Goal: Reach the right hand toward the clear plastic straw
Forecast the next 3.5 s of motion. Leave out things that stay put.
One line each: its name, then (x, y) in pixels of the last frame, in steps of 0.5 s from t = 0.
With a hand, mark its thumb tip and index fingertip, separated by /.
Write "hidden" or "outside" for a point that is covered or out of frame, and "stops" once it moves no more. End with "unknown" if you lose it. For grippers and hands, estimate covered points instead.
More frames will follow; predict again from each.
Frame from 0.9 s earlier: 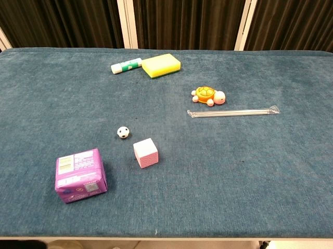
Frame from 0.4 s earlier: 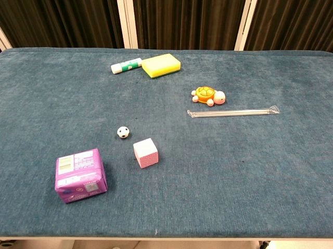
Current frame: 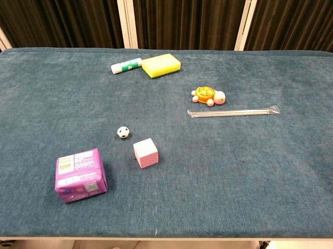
clear wrapped plastic straw: (234, 113) (234, 113) (234, 113) (234, 113) (234, 113) (229, 104) (225, 74) (222, 37)
right robot hand: outside (291, 113)/(271, 89) (259, 116)/(247, 99) (245, 115)/(240, 106) (241, 114)/(239, 109) (236, 107)/(235, 101) (231, 78)/(231, 72) (229, 42)/(230, 35)

